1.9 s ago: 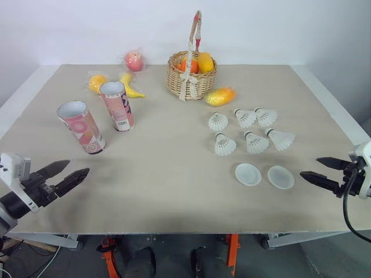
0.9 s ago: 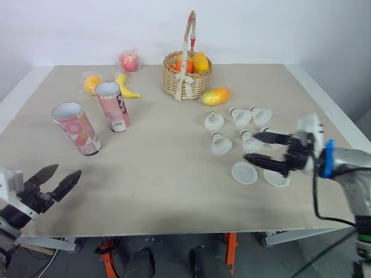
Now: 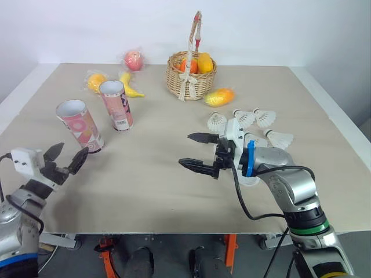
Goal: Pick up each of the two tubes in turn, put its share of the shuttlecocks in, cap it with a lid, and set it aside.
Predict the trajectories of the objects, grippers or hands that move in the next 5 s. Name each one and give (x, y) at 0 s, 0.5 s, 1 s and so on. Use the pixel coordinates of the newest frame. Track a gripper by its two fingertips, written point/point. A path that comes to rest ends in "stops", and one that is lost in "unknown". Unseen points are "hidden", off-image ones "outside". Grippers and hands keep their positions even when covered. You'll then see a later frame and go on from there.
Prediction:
pink shuttlecock tube: (81, 126) (81, 126) (84, 122) (88, 113) (125, 142) (130, 147) (135, 150) (140, 155) stops
white shuttlecock: hidden hidden (224, 145) (224, 145) (224, 145) (225, 146) (223, 145) (211, 140) (188, 132) (163, 143) (148, 151)
left gripper: (64, 142)/(88, 147) (74, 135)/(98, 138) (81, 127)/(105, 131) (85, 121)/(106, 126) (121, 146)/(125, 158) (123, 151)/(128, 164) (127, 153)/(132, 167) (132, 158)/(138, 172) stops
right gripper: (187, 136)/(178, 161) (192, 137)/(182, 162) (197, 138)/(186, 163) (202, 139)/(191, 163) (214, 160)/(195, 173) (219, 152)/(200, 160) (218, 148)/(200, 154) (209, 146)/(204, 149) (192, 140)/(190, 145) (173, 142)/(175, 161) (169, 141)/(172, 165)

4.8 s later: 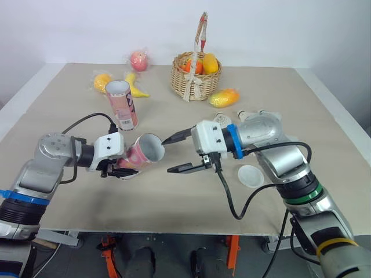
white shuttlecock: (222, 123) hidden hidden hidden hidden hidden (157, 146) (154, 151) stops
right gripper: (161, 144)/(167, 171) (180, 137)/(180, 156) (198, 130)/(193, 141) (216, 123)/(206, 126) (195, 134)/(188, 137) (173, 145)/(170, 147) (173, 143)/(171, 151) (212, 130)/(205, 149) (263, 148)/(248, 158) (264, 145)/(249, 151) (251, 147)/(247, 149)

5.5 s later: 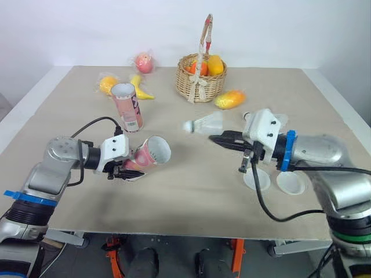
pink shuttlecock tube: (148, 156) (148, 156) (150, 156) (154, 155) (156, 156) (152, 156) (163, 150) (179, 147) (190, 154) (190, 158) (191, 161)
white shuttlecock: (205, 125) (167, 146) (163, 149) (165, 149) (166, 149) hidden (171, 142) (184, 135) (192, 141) (192, 146) (192, 151)
white round plastic lid: (256, 179) (256, 179) (257, 179) (259, 180) (257, 179) (254, 178) (257, 179) (255, 178) (250, 176) (248, 175) (244, 164)
left gripper: (140, 160)/(146, 174) (141, 159)/(146, 173) (143, 159)/(149, 173) (148, 158)/(154, 172) (151, 159)/(157, 173) (148, 159)/(154, 173) (159, 154)/(164, 169) (180, 150)/(185, 166) (191, 158)/(198, 172) (191, 160)/(199, 175) (191, 163)/(199, 178)
right gripper: (212, 136)/(209, 138) (169, 146)/(172, 158) (162, 135)/(167, 156) (173, 134)/(173, 144) (158, 156)/(159, 159) (151, 158)/(152, 160) (191, 128)/(192, 134) (237, 127)/(238, 143) (252, 150)/(254, 169) (247, 157)/(248, 167) (240, 152)/(239, 155)

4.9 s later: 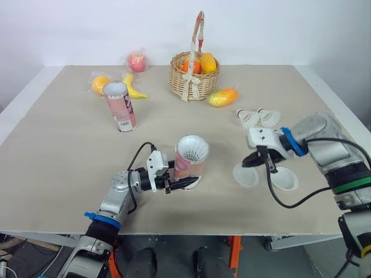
white round plastic lid: (246, 174) (228, 135) (190, 142) (190, 142) (190, 142) (191, 146) (187, 147) stops
right gripper: (242, 163)/(242, 166) (223, 120)/(223, 123) (184, 129)/(185, 133) (182, 129)/(184, 133) (181, 129)/(182, 133) (181, 133)/(183, 137) (176, 134)/(178, 138) (177, 133)/(178, 137) (179, 132)/(180, 136) (181, 135)/(182, 139) (179, 131)/(181, 135)

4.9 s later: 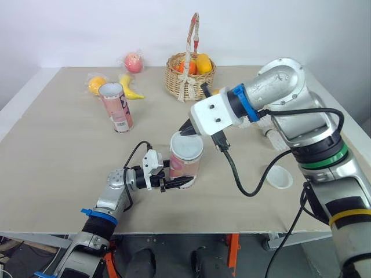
pink shuttlecock tube: (186, 162) (186, 162) (186, 161) (185, 161) (185, 159) (186, 159) (186, 159) (185, 159) (184, 157) (184, 155) (182, 154)
white round plastic lid: (187, 145) (188, 147) (191, 147) (188, 145) (188, 144) (188, 144) (188, 143) (187, 142) (187, 141) (186, 139) (184, 138)

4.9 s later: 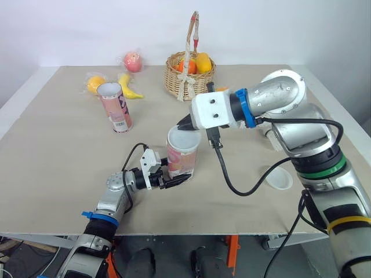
left gripper: (183, 158)/(191, 174) (183, 158)/(191, 174) (183, 158)/(191, 174) (183, 158)/(191, 174) (183, 158)/(191, 174) (183, 158)/(191, 174) (183, 158)/(191, 174) (183, 158)/(190, 175) (183, 159)/(191, 175) (183, 159)/(191, 179) (160, 161)/(167, 184)
right gripper: (177, 125)/(178, 129) (177, 123)/(178, 127) (179, 125)/(179, 129) (180, 120)/(182, 131) (180, 116)/(183, 135) (179, 125)/(181, 138) (178, 135)/(180, 141) (178, 138)/(179, 141) (178, 130)/(180, 135) (206, 124)/(205, 140) (216, 140)/(214, 161)

